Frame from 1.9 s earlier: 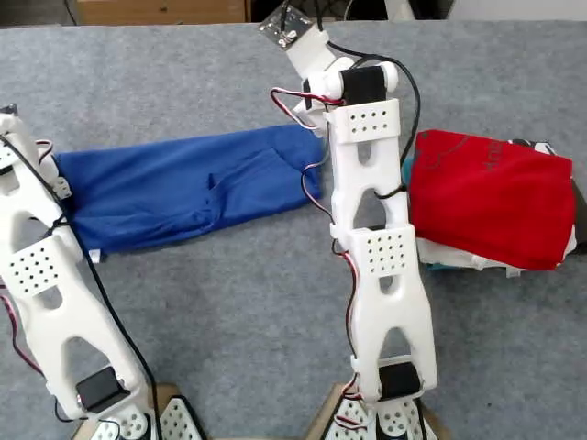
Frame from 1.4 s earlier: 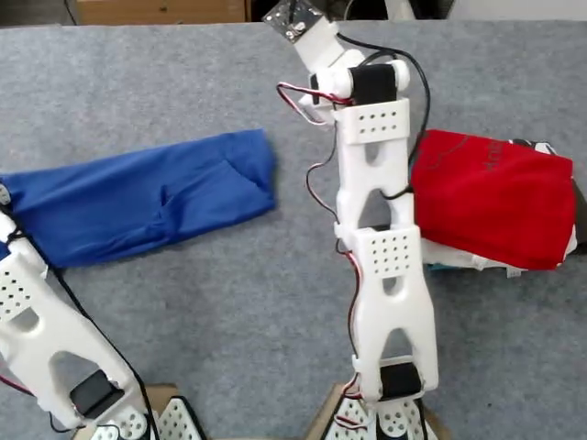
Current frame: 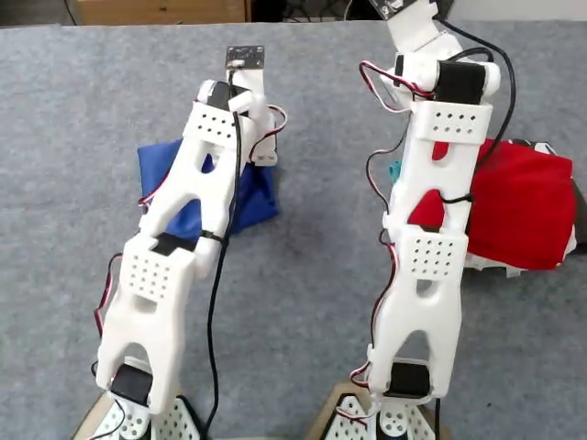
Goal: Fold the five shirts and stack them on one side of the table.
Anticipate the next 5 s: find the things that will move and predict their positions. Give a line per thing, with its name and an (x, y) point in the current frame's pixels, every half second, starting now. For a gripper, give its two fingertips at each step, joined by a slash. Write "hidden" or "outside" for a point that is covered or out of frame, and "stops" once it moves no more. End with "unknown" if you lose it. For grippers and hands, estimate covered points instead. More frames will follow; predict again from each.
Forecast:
blue shirt: (208, 187) (209, 187) (209, 186) (210, 186) (216, 184) (221, 182) stops
left gripper: (257, 176)/(251, 176) (213, 173)/(206, 174) (169, 170)/(160, 173) (134, 168)/(124, 171) stops
right gripper: (416, 129)/(426, 124) (358, 145)/(367, 139) (300, 160)/(308, 154) (257, 174)/(264, 168) (271, 181)/(278, 176) (284, 188)/(292, 184) (277, 177)/(285, 172) (268, 173)/(276, 168) (290, 220)/(298, 215) (287, 184)/(295, 178) (299, 221)/(307, 215)

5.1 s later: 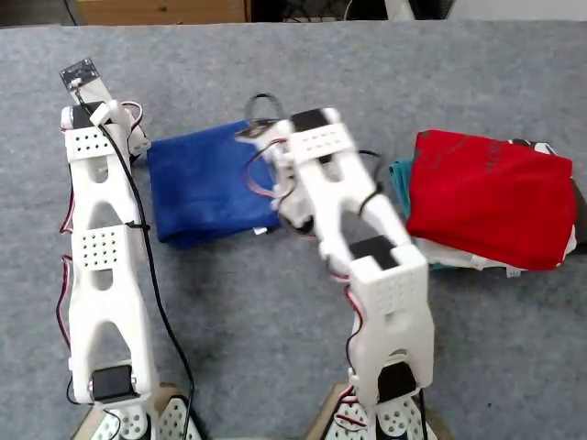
blue shirt: (222, 181) (222, 181) (222, 181) (222, 181) (222, 181) (222, 181) (226, 181) (246, 149) (390, 142) (482, 163) (506, 181)
left gripper: (134, 166)/(125, 170) (134, 166)/(125, 170) (132, 166)/(123, 169) (129, 165)/(120, 168) (125, 164)/(117, 167) (110, 162)/(102, 166) (103, 161)/(94, 166) stops
right gripper: (303, 233)/(311, 227) (276, 221)/(303, 204) (257, 213)/(295, 190) (249, 212)/(286, 190) (242, 211)/(277, 190) (241, 210)/(271, 192) (255, 199)/(263, 196) (290, 161)/(297, 159) (425, 155)/(433, 155) (534, 179)/(540, 183) (529, 211)/(537, 214)

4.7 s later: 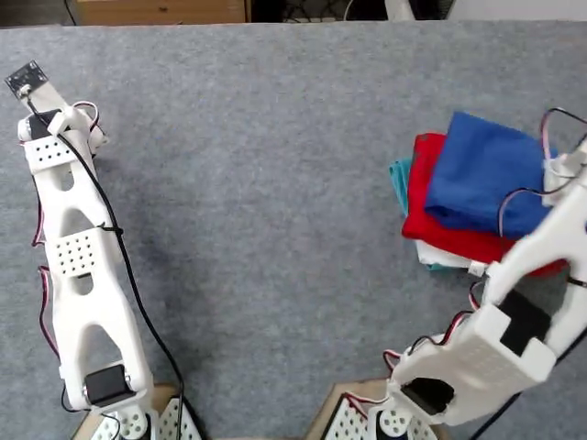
left gripper: (96, 160)/(89, 166) (100, 159)/(93, 163) (104, 158)/(96, 161) (114, 180)/(105, 182) (126, 247)/(116, 249) (127, 300)/(118, 302) (125, 312)/(116, 313) (125, 316)/(116, 318) stops
right gripper: (571, 197)/(575, 203) (501, 220)/(511, 222) (432, 243)/(447, 241) (378, 268)/(393, 264) (360, 286)/(370, 283) (362, 291)/(371, 289) (364, 298)/(373, 295) stops

